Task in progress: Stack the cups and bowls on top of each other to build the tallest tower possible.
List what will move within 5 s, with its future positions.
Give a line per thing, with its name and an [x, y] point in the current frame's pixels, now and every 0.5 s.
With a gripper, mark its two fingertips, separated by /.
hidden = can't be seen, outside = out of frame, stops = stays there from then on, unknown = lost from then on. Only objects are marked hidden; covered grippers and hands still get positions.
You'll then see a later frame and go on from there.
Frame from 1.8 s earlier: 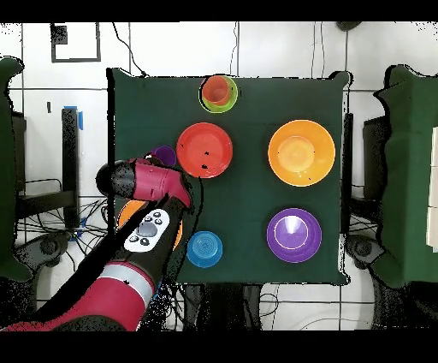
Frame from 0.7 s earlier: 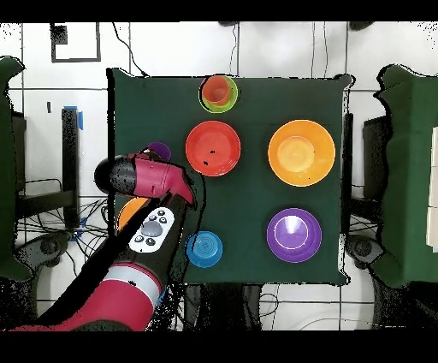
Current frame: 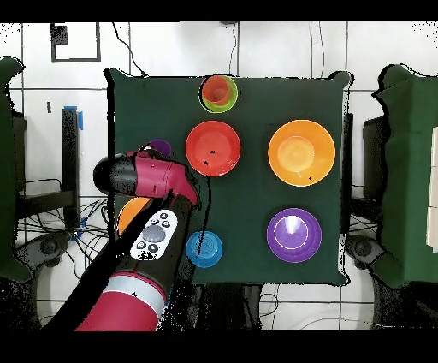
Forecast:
translucent purple cup: [160, 152] [166, 141] [172, 127] [166, 104] [172, 83] [183, 68] [194, 64] [197, 64] hidden hidden hidden
gripper: [170, 157]/[170, 157] [179, 145]/[179, 145] [184, 130]/[184, 130] [179, 104]/[179, 104] [182, 79]/[182, 79] [198, 66]/[198, 66] [207, 63]/[207, 63] [213, 63]/[213, 63] [217, 58]/[217, 58] [228, 57]/[228, 57] [227, 58]/[227, 58]

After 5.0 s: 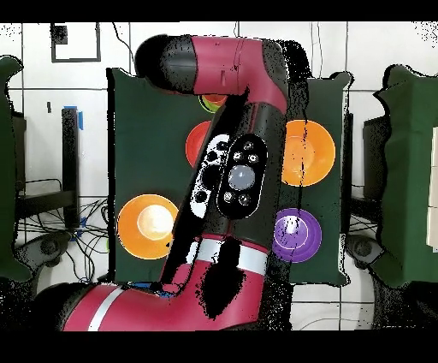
gripper: [227, 58]/[227, 58] [227, 59]/[227, 59] [227, 59]/[227, 59] [228, 60]/[228, 60] [230, 59]/[230, 59] [234, 55]/[234, 55] [237, 49]/[237, 49] [235, 48]/[235, 48] [234, 51]/[234, 51] [234, 64]/[234, 64] [235, 67]/[235, 67]

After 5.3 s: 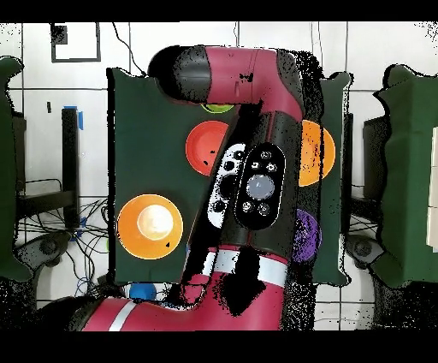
translucent purple cup: hidden hidden hidden hidden hidden [212, 53] [204, 50] [199, 64] [205, 66] [210, 61] [212, 61]
gripper: [236, 66]/[236, 66] [234, 67]/[234, 67] [233, 69]/[233, 69] [232, 69]/[232, 69] [232, 66]/[232, 66] [230, 49]/[230, 49] [219, 49]/[219, 49] [214, 66]/[214, 66] [219, 70]/[219, 70] [223, 61]/[223, 61] [224, 61]/[224, 61]

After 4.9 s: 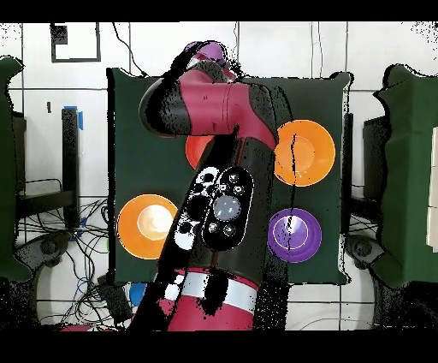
translucent purple cup: [211, 59] [213, 64] [212, 73] [211, 73] [213, 74] [216, 72] [217, 70] [216, 68] [213, 71] [215, 83] [215, 84]
gripper: [224, 60]/[224, 60] [225, 67]/[225, 67] [225, 77]/[225, 77] [224, 76]/[224, 76] [227, 77]/[227, 77] [229, 75]/[229, 75] [230, 73]/[230, 73] [228, 72]/[228, 72] [226, 72]/[226, 72] [219, 68]/[232, 76] [219, 67]/[233, 76]

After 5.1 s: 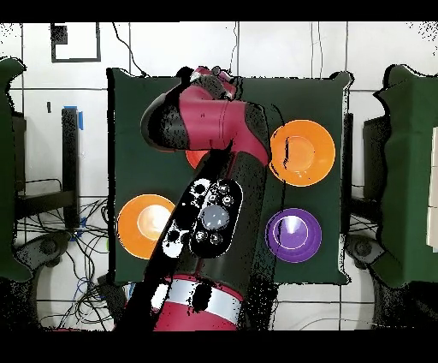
gripper: [219, 67]/[233, 76] [218, 66]/[233, 75] [223, 66]/[237, 76] [229, 76]/[243, 86] [228, 85]/[241, 95] [224, 90]/[237, 100] [221, 90]/[234, 99] [221, 90]/[234, 99] [219, 91]/[232, 101] stops

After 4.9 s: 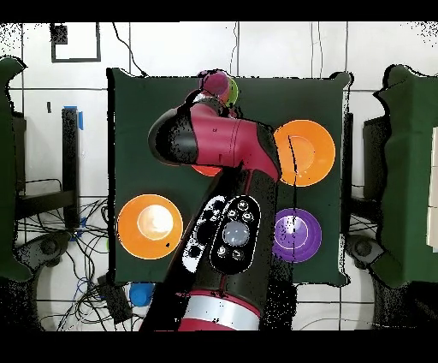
gripper: [218, 94]/[231, 104] [218, 92]/[231, 102] [218, 85]/[231, 95] [219, 80]/[231, 90] [217, 71]/[230, 81] [216, 74]/[228, 84] [217, 86]/[229, 95] [217, 88]/[229, 97] [219, 86]/[231, 95] [219, 81]/[231, 90] [219, 79]/[231, 88]

